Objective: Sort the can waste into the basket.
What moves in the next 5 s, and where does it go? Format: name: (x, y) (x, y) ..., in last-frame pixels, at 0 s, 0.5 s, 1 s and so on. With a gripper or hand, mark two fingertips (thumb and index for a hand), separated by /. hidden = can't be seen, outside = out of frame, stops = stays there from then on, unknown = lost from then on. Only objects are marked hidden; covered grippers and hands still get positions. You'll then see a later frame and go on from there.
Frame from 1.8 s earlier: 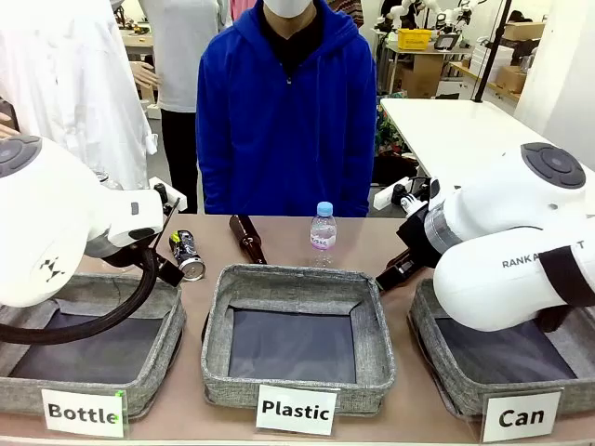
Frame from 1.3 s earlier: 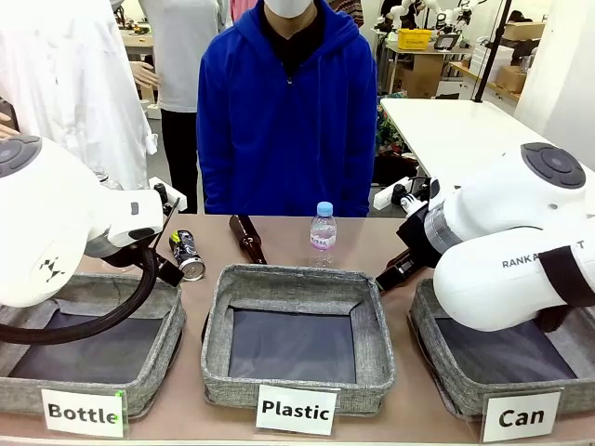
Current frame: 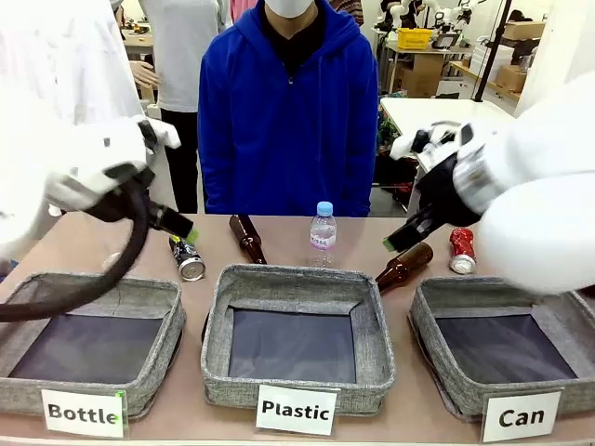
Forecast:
brown glass bottle: (248, 241) (248, 241) (248, 241) (248, 241) (248, 241) (248, 241) (248, 241) (248, 241) (234, 247) (165, 282) (125, 317)
hand on the left: outside outside outside outside outside outside outside outside (246, 239)/(229, 251) (186, 271)/(148, 282) (151, 304)/(102, 320)
robot's left gripper: (193, 241)/(156, 224) (80, 174)/(67, 185) outside outside outside outside (91, 219)/(60, 233) (115, 231)/(75, 228) (166, 233)/(126, 229) outside outside
robot's right gripper: (419, 223)/(386, 246) (514, 211)/(493, 209) outside (593, 291)/outside outside stops

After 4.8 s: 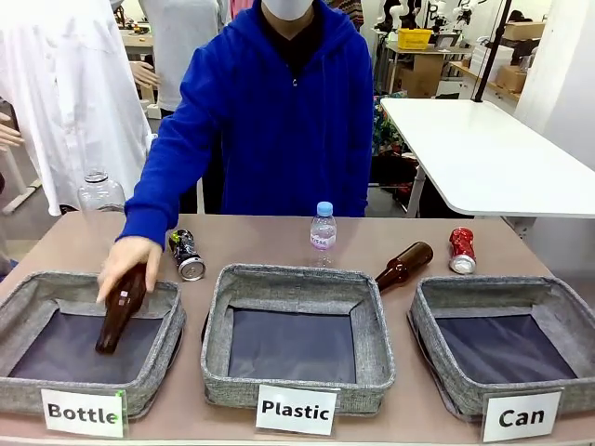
brown glass bottle: (123, 302) (129, 340) (134, 335) stops
large clear plastic bottle: (108, 223) (108, 223) (108, 223) (108, 223) (108, 223) (108, 223) (108, 223) (108, 223) (106, 223) (114, 213) (203, 191)
hand on the left: (150, 290)/(99, 301) (152, 325)/(106, 348) (196, 210)/(184, 219) outside outside outside (240, 212)/(232, 218) (151, 162)/(138, 160) (103, 184)/(83, 191) (109, 175)/(85, 186) (222, 136)/(204, 145)
robot's left gripper: outside outside outside outside (24, 185)/outside (156, 249)/(115, 246) (163, 228)/(119, 232) (173, 224)/(124, 240) (97, 205)/(49, 223) outside outside

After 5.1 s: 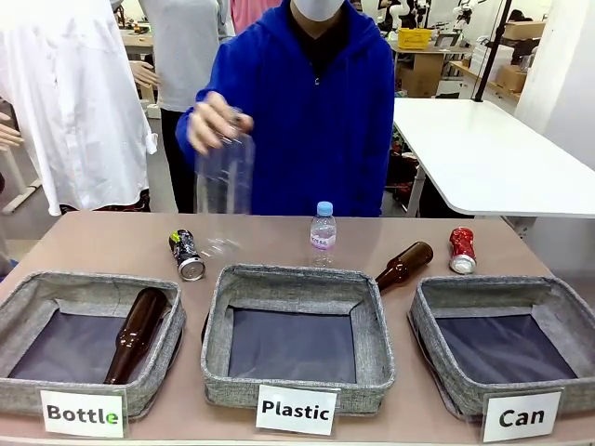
large clear plastic bottle: (224, 186) (288, 277) (291, 328) (289, 335) stops
hand on the left: (249, 127)/(232, 136) (266, 261)/(256, 285) (255, 254)/(249, 263) (258, 177)/(255, 187) outside outside outside outside outside outside outside
hand on the right: outside outside outside outside outside outside outside outside (352, 201)/(353, 210) (399, 245)/(414, 252) (388, 252)/(413, 265)
robot's left gripper: outside outside outside (115, 181)/(68, 211) (173, 212)/(123, 224) (191, 214)/(145, 220) (202, 222)/(159, 222) (209, 231)/(168, 231) (206, 224)/(165, 235) (206, 236)/(169, 251) (202, 254)/(179, 261)

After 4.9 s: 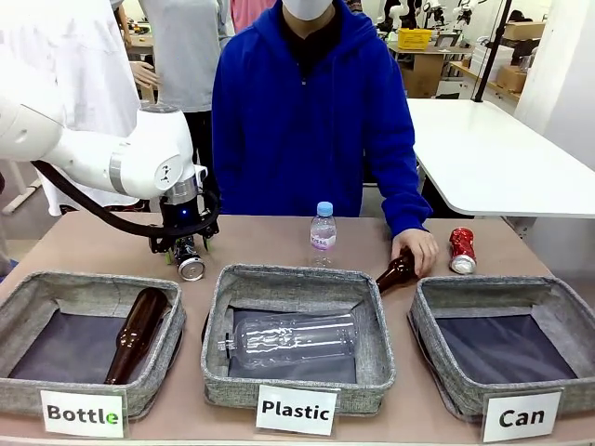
brown glass bottle: (400, 269) (376, 215) (331, 174) (265, 179) (166, 236) (98, 305) (96, 337) stops
dented black can: (187, 255) (188, 252) (172, 233) (108, 208) (49, 207) hidden hidden (2, 169) (40, 179) (103, 196) (166, 213)
hand on the left: outside outside (295, 181)/(295, 190) (269, 188)/(261, 200) (188, 230)/(155, 240) (126, 284)/(84, 289) (112, 298)/(90, 311) outside outside outside outside
hand on the right: (393, 259)/(417, 273) (363, 209)/(380, 228) (329, 165)/(325, 191) (310, 174)/(303, 195) (310, 192)/(308, 211) outside outside outside outside outside outside
robot's left gripper: (203, 253)/(175, 262) (193, 256)/(187, 258) (191, 236)/(175, 241) (133, 195)/(117, 197) (51, 219)/(42, 215) outside outside outside (107, 230)/(104, 226) (216, 243)/(215, 230) (197, 238)/(196, 225)

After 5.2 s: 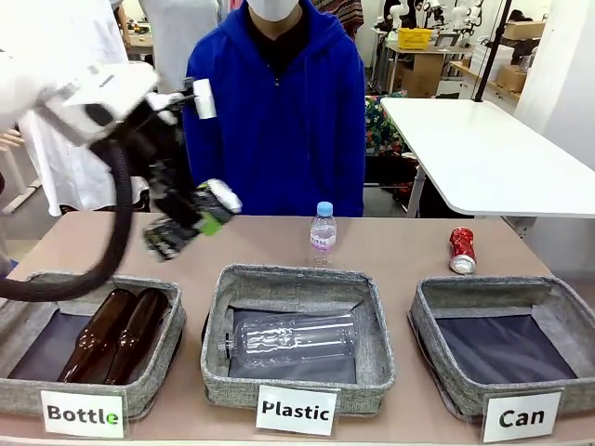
dented black can: (192, 220) (372, 244) (519, 270) (529, 308) (533, 338) (520, 338) stops
small water bottle with blue cap: (323, 237) (323, 237) (322, 236) (317, 233) (306, 227) (282, 241) (273, 299) (267, 316) stops
hand on the left: outside outside (272, 209)/(263, 218) (293, 217)/(293, 233) (304, 219)/(310, 238) (281, 229)/(283, 248) (274, 269)/(272, 295) (256, 225)/(253, 237) (244, 200)/(237, 205) outside outside
robot's left gripper: (215, 234)/(213, 220) (450, 237)/(443, 215) (554, 296)/(550, 273) (561, 319)/(555, 280) (568, 313)/(560, 269) (533, 300)/(525, 256) (438, 277)/(428, 240) (454, 286)/(443, 245) (443, 269)/(432, 232) (283, 223)/(278, 214) (110, 225)/(107, 250)
robot's right gripper: outside outside outside outside outside outside outside outside outside outside (557, 295)/(578, 245)

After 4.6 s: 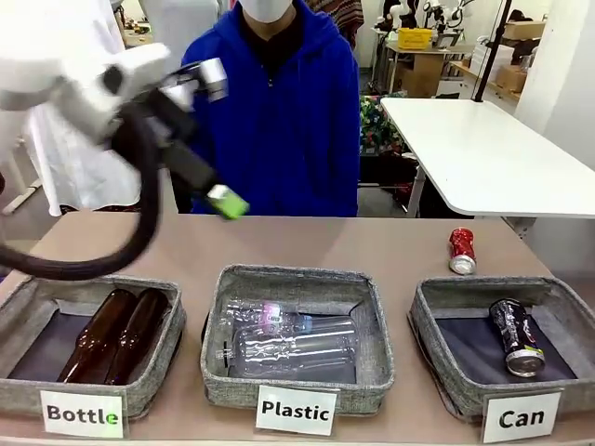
robot's left gripper: (242, 216)/(238, 217) (80, 226)/(78, 257) (52, 218)/(52, 255) (61, 221)/(59, 257) stops
robot's right gripper: outside (552, 293)/(572, 241) (551, 292)/(571, 241) (551, 292)/(572, 240) (551, 290)/(569, 240) (543, 239)/(514, 221) (559, 234)/(520, 217) (556, 226)/(506, 215) (500, 217)/(458, 212) (486, 226)/(448, 223) (493, 233)/(452, 221)

